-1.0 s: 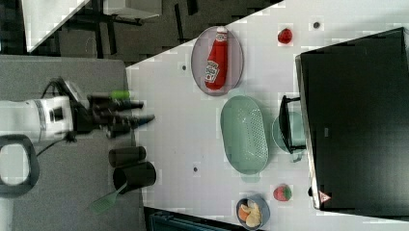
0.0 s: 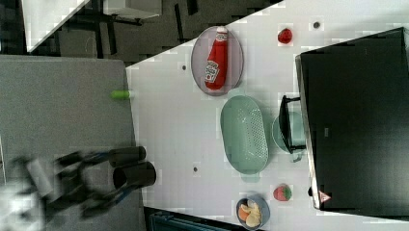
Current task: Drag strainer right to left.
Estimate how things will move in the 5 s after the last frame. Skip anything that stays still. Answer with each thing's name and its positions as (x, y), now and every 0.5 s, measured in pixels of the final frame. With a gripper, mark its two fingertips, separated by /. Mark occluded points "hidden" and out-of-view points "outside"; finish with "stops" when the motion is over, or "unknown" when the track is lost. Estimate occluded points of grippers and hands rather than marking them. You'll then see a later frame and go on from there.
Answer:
green oval strainer: (244, 135) (244, 135) (244, 135) (238, 138) (231, 142) (219, 144) (205, 143) (195, 140) (188, 144) (180, 147) (175, 145)
black robot gripper: (125, 152)/(138, 184) (205, 135)/(213, 161) (232, 123)/(237, 149) (229, 126)/(235, 152) (226, 130)/(232, 156) (216, 132)/(220, 156) (203, 132)/(204, 154) (192, 130)/(193, 151) (185, 133)/(186, 154) (179, 137)/(180, 156) (177, 140)/(178, 159)

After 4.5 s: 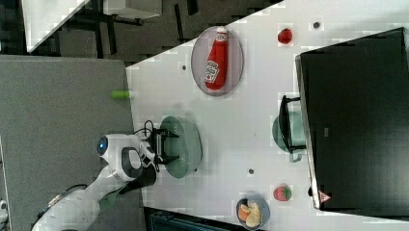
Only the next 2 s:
green oval strainer: (180, 147) (175, 145) (171, 143) stops
black robot gripper: (179, 137)/(180, 156) (177, 139)/(178, 159) (175, 142)/(176, 162) (155, 128)/(163, 150) (123, 102)/(141, 127)

